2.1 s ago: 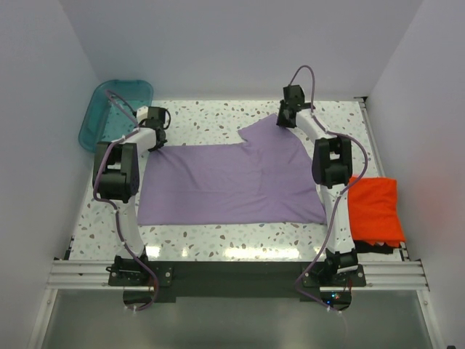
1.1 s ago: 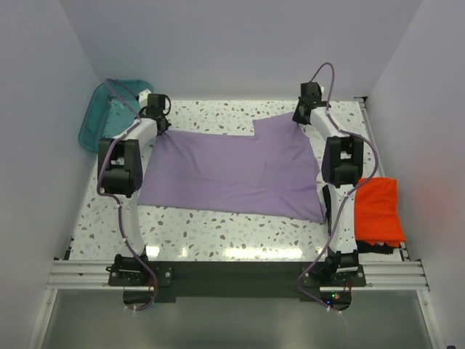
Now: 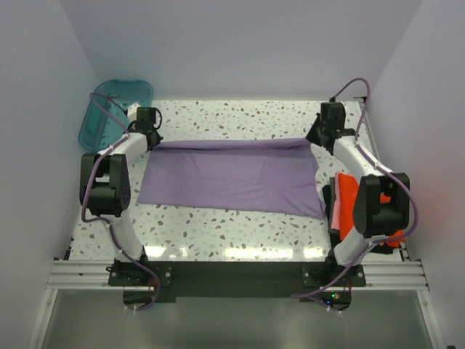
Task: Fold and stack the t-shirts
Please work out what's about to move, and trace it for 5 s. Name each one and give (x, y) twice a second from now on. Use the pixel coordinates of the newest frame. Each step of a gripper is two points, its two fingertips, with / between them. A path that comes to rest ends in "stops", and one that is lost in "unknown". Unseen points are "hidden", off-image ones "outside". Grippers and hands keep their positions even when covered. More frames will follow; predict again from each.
robot's left gripper: (152, 142)/(152, 142) (149, 154)/(149, 154) (142, 174)/(150, 167) (156, 166)/(164, 160) (176, 168)/(183, 164) stops
robot's right gripper: (311, 137)/(311, 137) (311, 159)/(311, 159) (305, 171)/(316, 177) (290, 160)/(302, 164) (268, 157)/(279, 159) (269, 159)/(273, 160) (271, 160)/(271, 160) (266, 164)/(268, 164) (262, 156)/(270, 157) (265, 157)/(272, 158) (270, 160)/(270, 160)

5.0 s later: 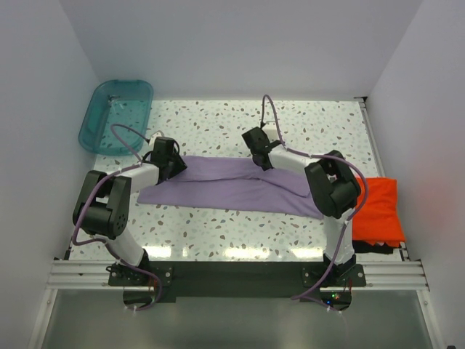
purple t-shirt: (232, 185) (232, 185) (232, 185) (232, 185) (232, 185) (232, 185) (232, 182) (227, 173) (228, 174) (229, 175) (238, 177)
robot's left gripper: (178, 170)/(185, 165) (178, 170)/(185, 165) (178, 169)/(185, 165) (178, 169)/(185, 165) (179, 168)/(186, 164) (177, 170)/(185, 165) (172, 173)/(179, 168) (175, 186)/(181, 181) (190, 191)/(202, 188) (194, 193)/(200, 194) (214, 203)/(220, 204)
robot's right gripper: (269, 160)/(270, 160) (276, 163)/(276, 163) (272, 182)/(272, 182) (259, 191)/(259, 191) (254, 193)/(255, 193) (258, 180)/(278, 185) (279, 191)/(296, 198) (270, 148)/(288, 152) (267, 133)/(288, 132) (274, 141)/(282, 142) (274, 134)/(288, 134)

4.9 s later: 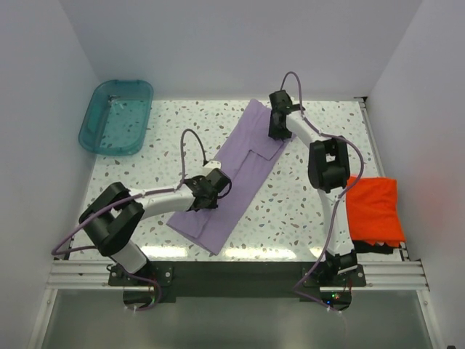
purple t-shirt: (234, 177) (248, 177) (249, 176) (250, 177) (250, 181) (251, 184) (251, 186) (250, 185) (252, 173) (253, 165) (254, 160)
robot's left gripper: (205, 201)/(211, 202) (233, 205)/(243, 206) (212, 199)/(227, 198) (194, 227)/(206, 225) (203, 231)/(212, 230) (213, 246)/(213, 246) (212, 251)/(212, 251) (209, 251)/(210, 251) (214, 219)/(214, 219) (228, 183)/(228, 183) (229, 161)/(229, 161)
robot's right gripper: (275, 137)/(284, 138) (273, 129)/(292, 128) (277, 129)/(299, 132) (266, 227)/(283, 228) (261, 245)/(276, 249) (260, 255)/(275, 259) (265, 257)/(274, 260) (263, 260)/(263, 260) (268, 231)/(268, 231) (270, 203)/(270, 203) (272, 180)/(272, 180)

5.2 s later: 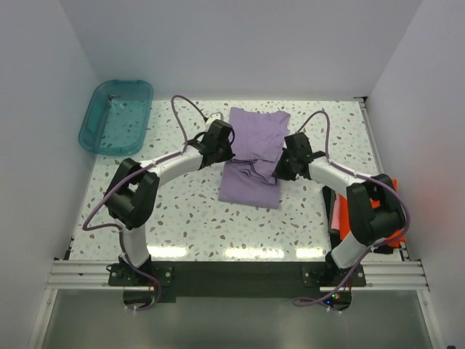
purple t-shirt: (254, 158) (254, 156) (254, 154) (254, 154) (254, 154) (254, 154) (254, 154) (254, 154) (254, 154) (251, 160) (245, 170)
robot's left gripper: (230, 154)/(230, 154) (229, 149)/(229, 149) (230, 146)/(230, 146) (219, 139)/(230, 136) (227, 155)/(229, 155) (234, 156)/(235, 156) (233, 140)/(242, 139) (228, 145)/(231, 145) (232, 156)/(234, 156) (229, 165)/(232, 164) (215, 185)/(218, 184)
robot's right gripper: (274, 175)/(274, 175) (274, 167)/(274, 167) (275, 164)/(275, 164) (274, 154)/(284, 162) (272, 169)/(275, 170) (272, 166)/(275, 167) (274, 150)/(277, 151) (278, 146)/(283, 148) (272, 154)/(277, 156) (273, 151)/(278, 153) (265, 172)/(274, 173)

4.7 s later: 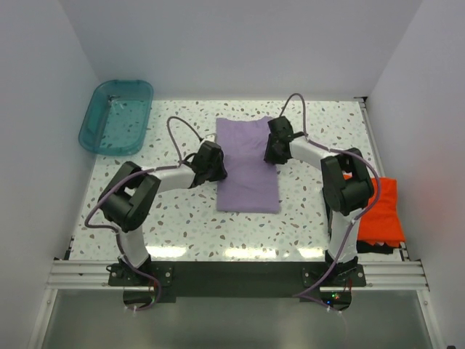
purple t-shirt: (248, 165) (243, 174) (241, 176) (233, 175) (230, 175) (230, 175) (230, 175) (230, 175) (230, 190) (232, 188) (234, 179)
robot's left gripper: (223, 175)/(226, 174) (214, 183)/(218, 182) (221, 169)/(224, 169) (213, 170)/(218, 169) (199, 171)/(212, 167) (188, 217)/(199, 214) (196, 219)/(205, 217) (201, 218)/(204, 217) (205, 234)/(205, 234) (208, 227)/(208, 227) (205, 176)/(205, 176)
robot's right gripper: (267, 161)/(273, 162) (267, 166)/(276, 168) (266, 174)/(273, 175) (267, 176)/(273, 177) (263, 181)/(273, 183) (256, 225)/(265, 228) (253, 224)/(262, 229) (252, 223)/(254, 224) (255, 232)/(255, 232) (267, 224)/(267, 224) (264, 174)/(264, 174)

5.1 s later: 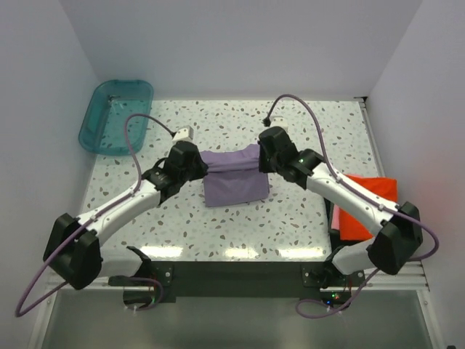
purple t-shirt: (235, 177) (232, 163) (231, 159) (231, 159) (236, 159) (243, 161) (269, 159) (304, 152) (339, 142) (355, 138) (371, 137)
robot's left gripper: (205, 166)/(205, 166) (207, 138)/(208, 138) (190, 133)/(199, 128) (199, 165)/(210, 161) (208, 156)/(213, 154) (209, 145)/(217, 142) (202, 134)/(211, 131) (204, 148)/(213, 145) (208, 153)/(217, 151) (211, 158)/(219, 156) (211, 161)/(219, 159)
robot's right gripper: (262, 162)/(262, 162) (255, 130)/(261, 131) (255, 136)/(270, 137) (249, 148)/(264, 148) (244, 154)/(252, 155) (262, 162)/(263, 162) (292, 155)/(293, 155) (322, 149)/(322, 149) (351, 129)/(351, 129) (365, 122)/(365, 122) (382, 129)/(383, 129)

